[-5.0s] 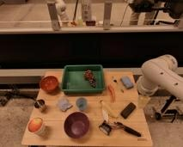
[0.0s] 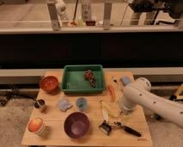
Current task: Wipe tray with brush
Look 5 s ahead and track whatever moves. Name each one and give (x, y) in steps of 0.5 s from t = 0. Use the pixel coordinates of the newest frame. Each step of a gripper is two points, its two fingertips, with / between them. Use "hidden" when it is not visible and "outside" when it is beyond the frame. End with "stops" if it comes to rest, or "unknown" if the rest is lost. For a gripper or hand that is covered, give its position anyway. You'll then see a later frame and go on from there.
black-handled brush: (119, 128) (119, 128) (119, 127) (119, 127) (119, 126) (120, 125) (120, 125) (120, 124) (120, 124) stops
robot gripper: (119, 115)/(125, 120) (119, 115)/(124, 120) (119, 115)/(124, 120) (119, 115)/(123, 120) (118, 116)/(123, 120) (118, 116)/(122, 120) (118, 116)/(122, 120) (118, 116)/(121, 121) (118, 116)/(121, 121) stops

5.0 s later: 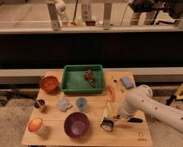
black-handled brush: (120, 122) (117, 118) (113, 113) (110, 109) (106, 104) (103, 100) (100, 95) (96, 91) (93, 86) (89, 82) (86, 77)
robot gripper: (118, 117)/(120, 121) (115, 112)/(116, 117) (111, 108)/(113, 112) (108, 103)/(110, 108) (105, 99)/(107, 104) (102, 95)/(103, 100) (98, 90)/(100, 95) (95, 86)/(97, 91) (92, 81)/(93, 87) (88, 77)/(90, 82) (85, 73)/(87, 78)

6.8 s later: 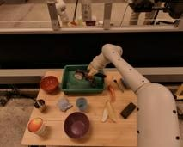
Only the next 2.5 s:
black-handled brush: (89, 74) (88, 75) (85, 74) (85, 75) (85, 77) (85, 78)
robot gripper: (89, 72)/(90, 75) (87, 72)/(89, 76) (84, 72)/(85, 75) (84, 72)/(85, 76) (84, 74)/(85, 78) (83, 75)/(85, 78)

